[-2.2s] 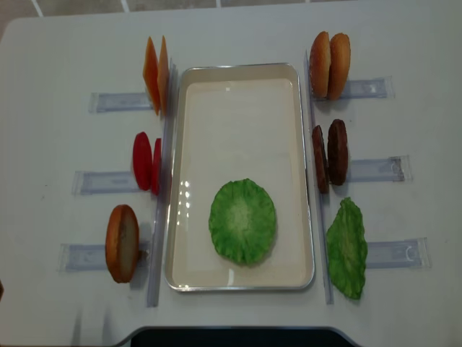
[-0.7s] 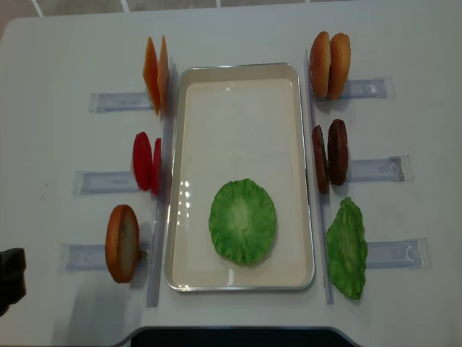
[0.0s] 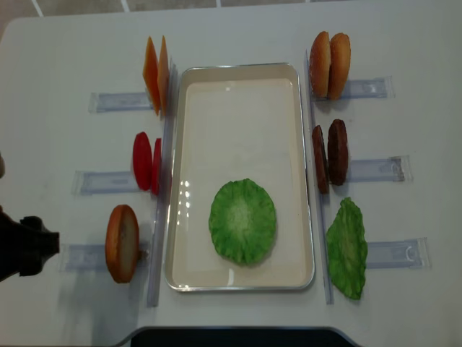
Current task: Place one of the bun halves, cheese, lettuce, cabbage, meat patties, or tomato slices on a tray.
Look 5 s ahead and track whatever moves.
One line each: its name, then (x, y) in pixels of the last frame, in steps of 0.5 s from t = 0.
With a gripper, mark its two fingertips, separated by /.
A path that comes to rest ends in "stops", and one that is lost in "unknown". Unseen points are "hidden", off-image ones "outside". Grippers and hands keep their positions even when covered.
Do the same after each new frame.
black robot gripper: (4, 279)/(38, 273) (17, 211)/(49, 208) (36, 184)/(66, 179) (56, 156)/(84, 151) (72, 150)/(100, 146) (104, 154)/(131, 150) (124, 156)/(152, 154) (134, 157)/(162, 154) (139, 160)/(167, 157) (146, 163)/(173, 161) (150, 163)/(168, 162)

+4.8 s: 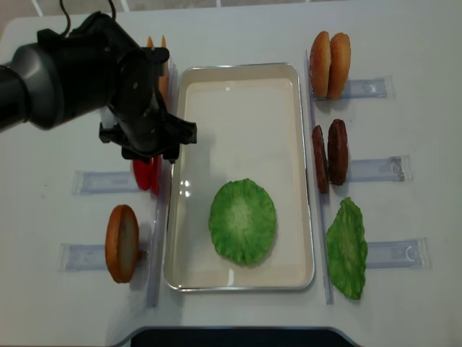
red tomato slice: (157, 166) (157, 167) (173, 174) (188, 182) (206, 188) (229, 189) (237, 197) (248, 216) (249, 218) (246, 219) (242, 222)
black robot gripper: (148, 163)/(174, 162) (154, 163)/(160, 162) (169, 170)/(174, 168) (183, 177)/(187, 175) (199, 183)/(203, 180) (221, 185)/(226, 181) (230, 194)/(234, 189) (241, 213)/(245, 208) (242, 215)/(247, 210) (236, 216)/(246, 212) (219, 213)/(239, 210)

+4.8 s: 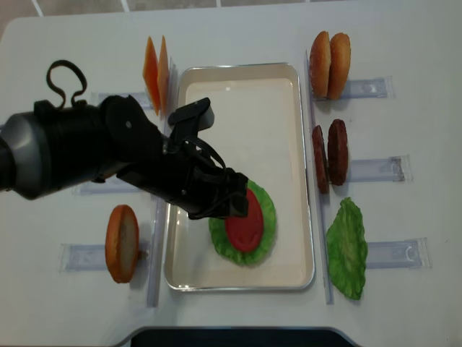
black robot gripper: (228, 218)/(247, 213) (209, 208)/(230, 206) (189, 198)/(213, 199) (147, 177)/(176, 176) (104, 176)/(136, 173) (61, 174)/(95, 170) (29, 180)/(66, 171) (11, 180)/(48, 172) (1, 178)/(38, 171) outside outside

